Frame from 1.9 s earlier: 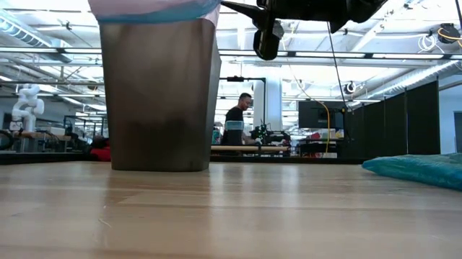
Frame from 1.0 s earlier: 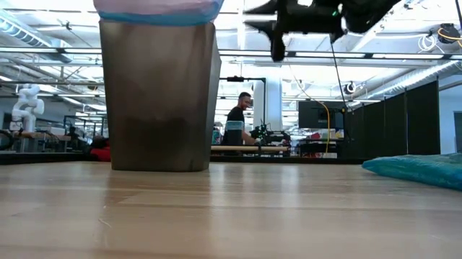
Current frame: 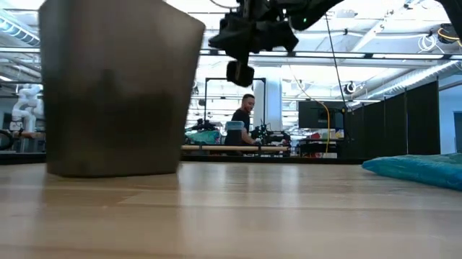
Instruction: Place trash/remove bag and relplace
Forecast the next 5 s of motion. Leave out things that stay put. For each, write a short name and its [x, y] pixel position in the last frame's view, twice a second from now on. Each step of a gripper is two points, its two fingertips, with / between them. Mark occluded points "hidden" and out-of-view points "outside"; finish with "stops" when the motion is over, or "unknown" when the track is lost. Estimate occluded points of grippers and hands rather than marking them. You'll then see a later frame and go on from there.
translucent gray trash bin: [117, 82] [101, 82] stops
pink trash bag with blue drawstring: [117, 75] [102, 75] stops
robot's right gripper: [212, 41]/[212, 42] outside outside outside outside [149, 8]/[149, 8] [155, 26]/[155, 26] [159, 32]/[159, 32] [176, 1]/[179, 16] outside/[191, 4] outside/[203, 13]

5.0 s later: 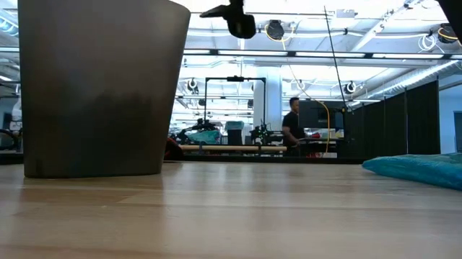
translucent gray trash bin: [100, 82] [100, 82] [100, 82] [102, 82] [108, 82] [145, 74] [186, 68] [209, 83] [215, 89] [208, 89] [208, 89]
pink trash bag with blue drawstring: [101, 75] [101, 75] [101, 75] [103, 75] [109, 75] [145, 65] [186, 59] [208, 72] [213, 78] [206, 78] [206, 78]
robot's right gripper: outside/[203, 15] [194, 19]/[209, 39] [200, 55]/[208, 63] outside/[192, 18] [180, 31]/[196, 49] [221, 52]/[222, 53] [235, 61]/[235, 61] [240, 67]/[240, 67] [235, 61]/[236, 67] [245, 8]/[247, 23] outside

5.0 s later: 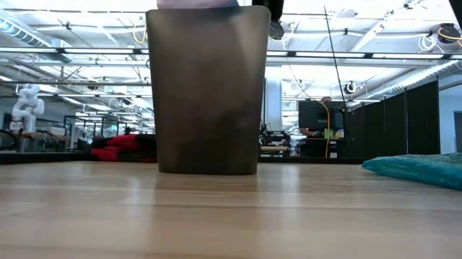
pink trash bag with blue drawstring: [206, 78] [205, 77] [203, 73] [203, 66] [203, 63] [203, 59] [202, 56] [202, 52] [202, 46] [202, 40] [202, 39]
robot's right gripper: outside outside/[229, 10] outside outside outside outside outside outside outside outside outside

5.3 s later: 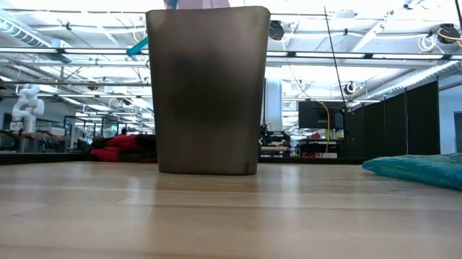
pink trash bag with blue drawstring: [202, 40] [203, 46] [204, 49] stops

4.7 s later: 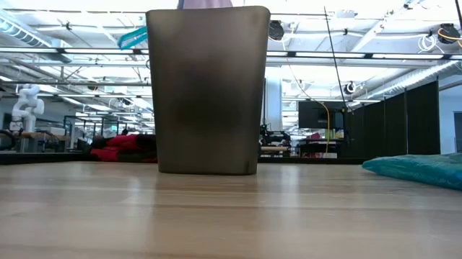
pink trash bag with blue drawstring: [206, 50] [204, 49] [203, 47] [203, 49] [202, 49] [201, 50] [201, 51] [200, 51] [200, 51] [201, 46] [203, 32]
robot's right gripper: outside outside [211, 18]/[211, 18] [218, 39]/[218, 39] [214, 42]/[214, 42] outside outside outside/[186, 2] [158, 8]/[165, 18] [168, 18]/[168, 18] outside

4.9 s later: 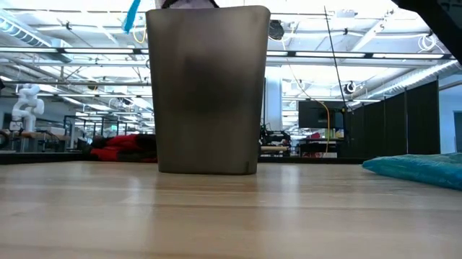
pink trash bag with blue drawstring: [201, 40] [208, 13] [291, 24] [305, 57] [323, 98] [336, 114] [327, 116] [329, 119] [331, 122] [332, 124] [333, 127]
robot's right gripper: [167, 9]/[167, 9] outside outside [292, 23]/[292, 23] [316, 78]/[316, 78] [312, 100]/[312, 100] [308, 96]/[308, 96] [306, 83]/[306, 83] [318, 102]/[318, 102] [331, 129]/[331, 129] [337, 135]/[338, 136]

